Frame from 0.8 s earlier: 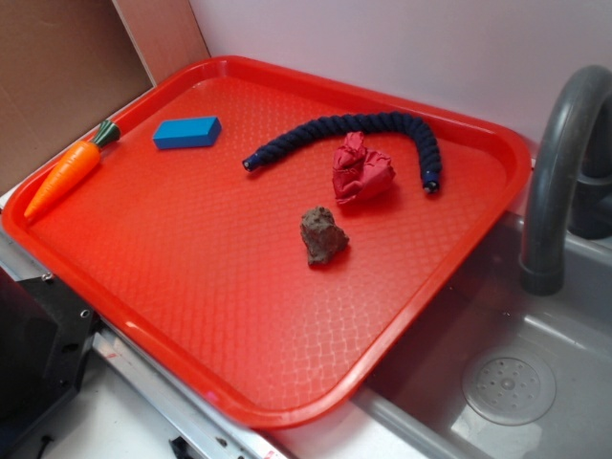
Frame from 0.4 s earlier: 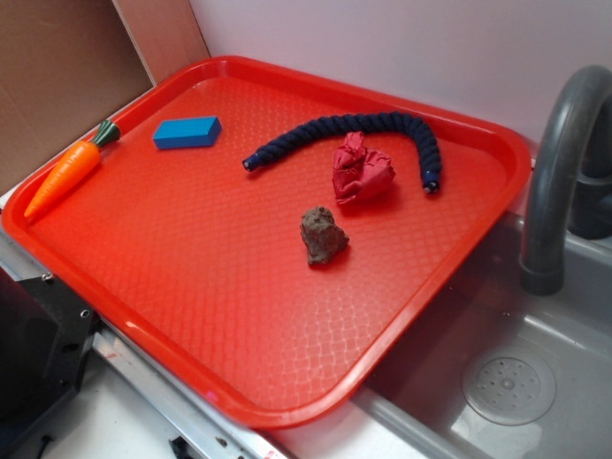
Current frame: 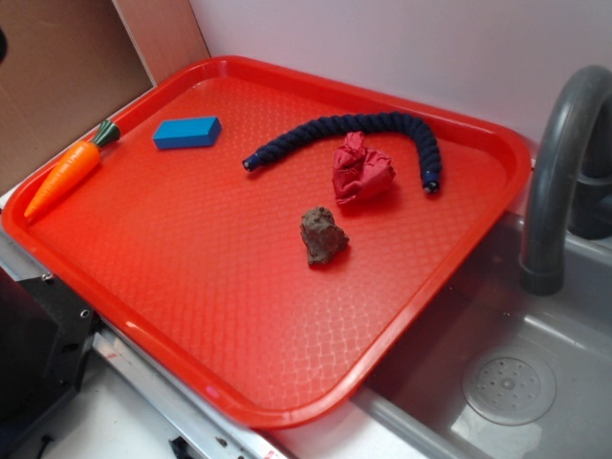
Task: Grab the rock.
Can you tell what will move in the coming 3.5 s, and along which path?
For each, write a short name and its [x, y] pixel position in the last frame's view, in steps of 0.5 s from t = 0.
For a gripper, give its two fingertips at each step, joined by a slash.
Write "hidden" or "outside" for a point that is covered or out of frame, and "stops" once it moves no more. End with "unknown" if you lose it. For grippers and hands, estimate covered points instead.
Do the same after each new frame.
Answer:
brown rock: [323, 235] [323, 235] [323, 235] [323, 235] [323, 235] [322, 235] [317, 236] [304, 238]
robot's right gripper: outside/[6, 46] [117, 17]/[107, 68] [255, 69]/[220, 128] [322, 138]/[282, 195] [340, 191]/[302, 244] [352, 219]/[317, 267] [347, 235]/[328, 264] [316, 194]/[304, 222]

